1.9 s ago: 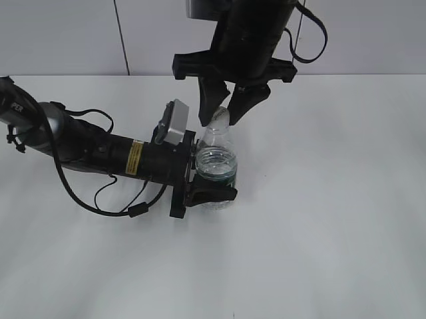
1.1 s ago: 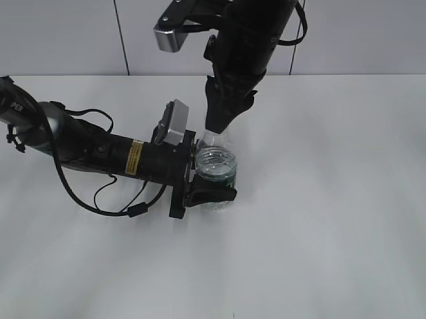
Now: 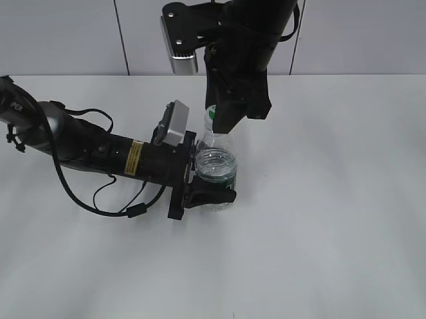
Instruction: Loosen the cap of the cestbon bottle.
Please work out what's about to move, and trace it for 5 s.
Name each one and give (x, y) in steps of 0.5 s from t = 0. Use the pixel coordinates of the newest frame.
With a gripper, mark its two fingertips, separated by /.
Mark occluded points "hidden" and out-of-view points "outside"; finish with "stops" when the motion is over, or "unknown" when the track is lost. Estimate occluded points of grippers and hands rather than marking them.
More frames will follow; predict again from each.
white and green bottle cap: (216, 116) (215, 105) (225, 75) hidden (346, 96) (346, 148) (341, 163) (339, 167) (337, 171) stops
robot's right gripper: (219, 127)/(211, 111) (219, 115)/(212, 99) (228, 88)/(227, 71) (292, 58)/(304, 50) (335, 105)/(351, 103) (335, 149)/(351, 149) (330, 170)/(346, 169) (327, 174)/(344, 173) (323, 164)/(352, 164) (333, 117)/(364, 117) (334, 114)/(364, 113)

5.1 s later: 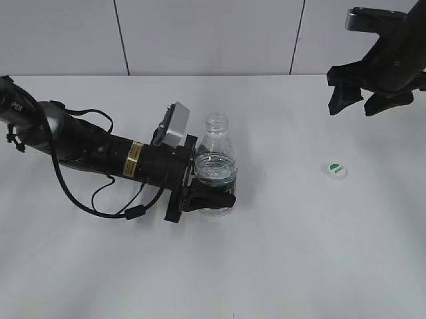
robot's left gripper: (236, 181)/(234, 201) (235, 181)/(234, 203) (237, 167)/(236, 188) (240, 137)/(239, 159) (240, 109)/(241, 127) (189, 62)/(199, 71) (133, 58)/(151, 56) (131, 58)/(149, 55) (123, 57)/(142, 54) (55, 38)/(83, 42) (31, 29)/(61, 39)
robot's right gripper: (333, 113)/(364, 112) (333, 110)/(364, 110) (333, 109)/(363, 108) (334, 109)/(364, 108) (340, 75)/(371, 75) (348, 62)/(381, 61) (370, 51)/(405, 49) (402, 17)/outside (417, 0)/outside stops

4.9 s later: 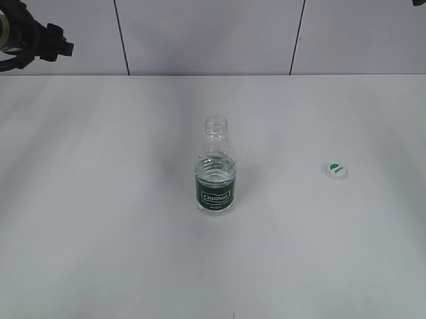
robot's left gripper: (33, 30)/(62, 39) (11, 30)/(40, 41) outside/(19, 84) (14, 101)/(39, 102) (1, 116)/(28, 118) (6, 114)/(34, 115) outside outside outside stops
robot's right gripper: (418, 1)/outside (418, 1)/outside (418, 1)/outside (416, 1)/outside outside outside outside outside stops

